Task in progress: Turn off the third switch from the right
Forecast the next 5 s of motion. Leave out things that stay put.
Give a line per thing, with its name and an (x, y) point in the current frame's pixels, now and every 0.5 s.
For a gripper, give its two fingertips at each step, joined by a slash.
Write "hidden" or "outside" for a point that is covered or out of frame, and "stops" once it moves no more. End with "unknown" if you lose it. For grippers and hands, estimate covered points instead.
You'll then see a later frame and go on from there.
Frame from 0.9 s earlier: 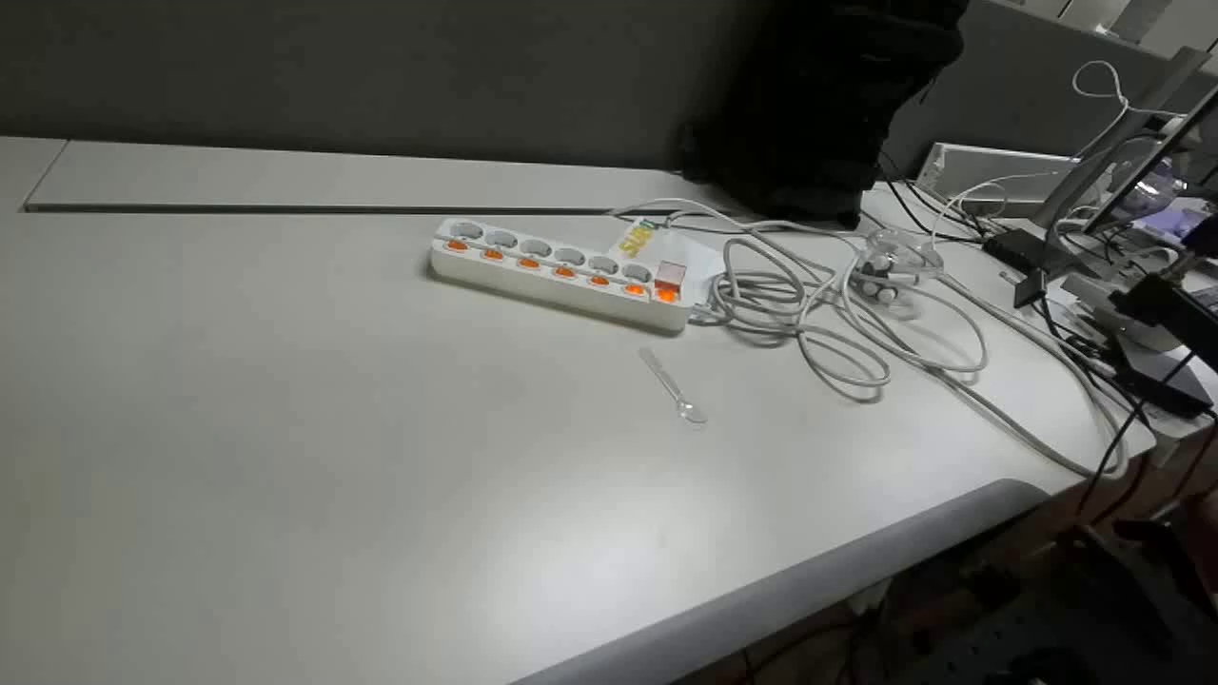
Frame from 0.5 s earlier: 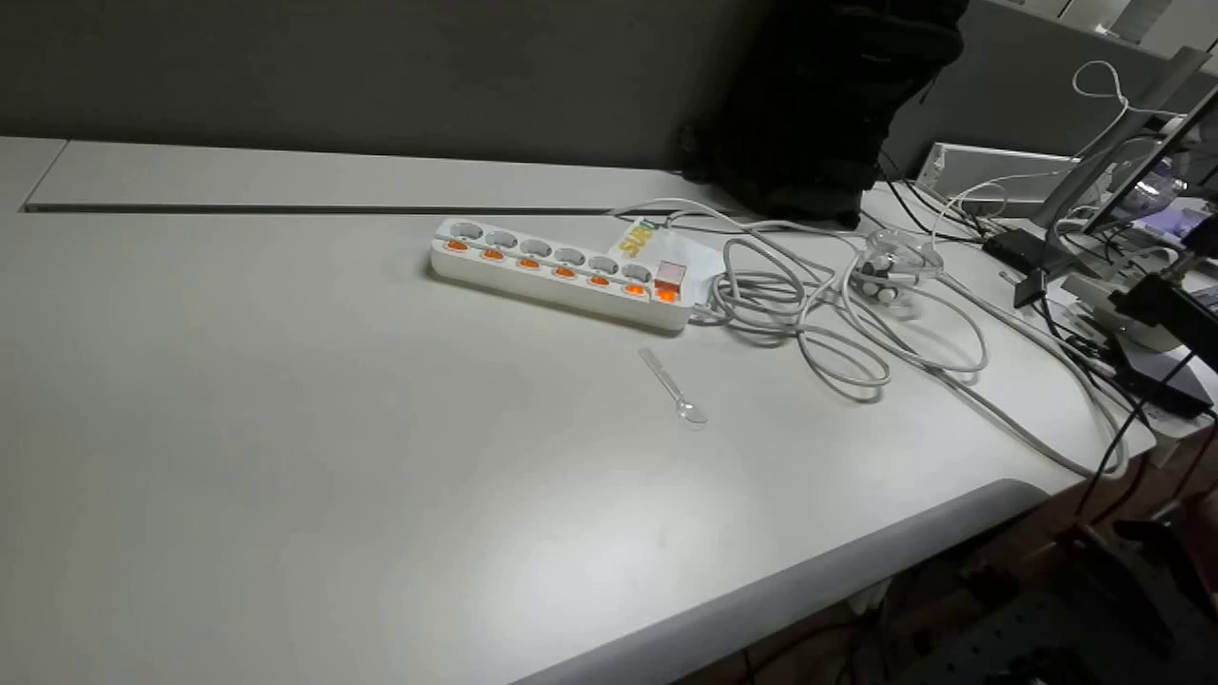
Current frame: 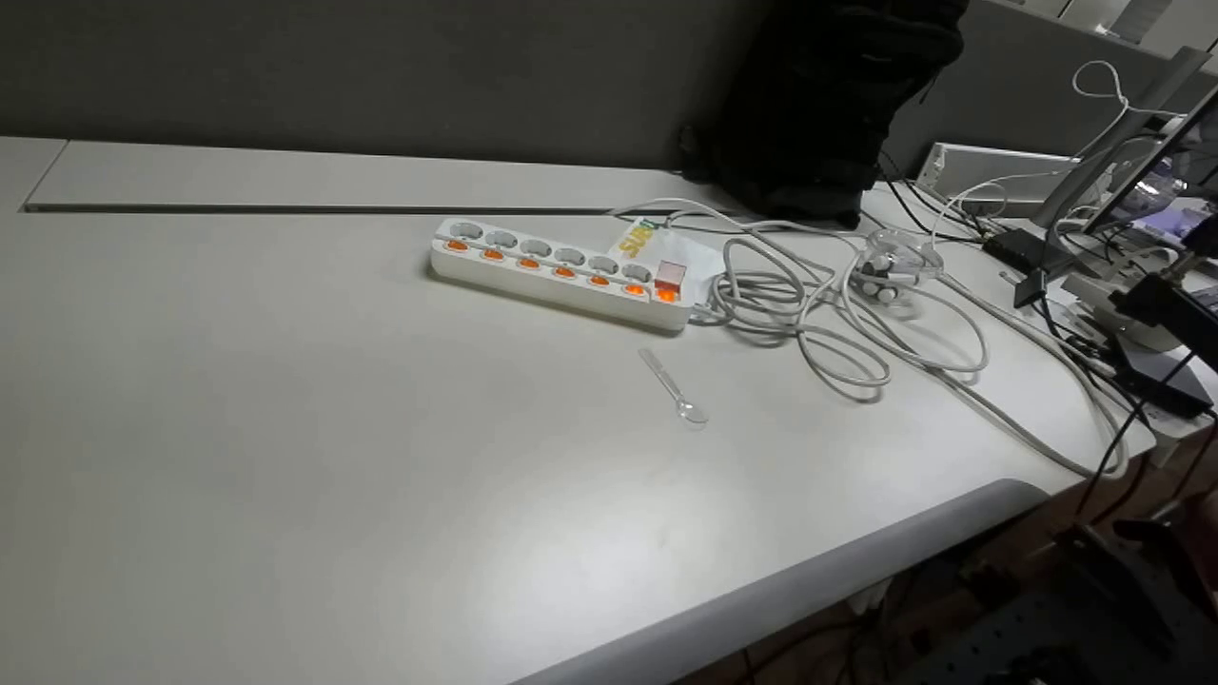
black two-finger gripper: outside outside (831, 46)/(952, 71) (681, 110)/(794, 137) (633, 147)/(738, 172) (616, 190)/(688, 209) (599, 234)/(639, 245) (588, 261)/(607, 268) (585, 271)/(596, 275) (585, 279)/(591, 281) (593, 280)/(599, 282)

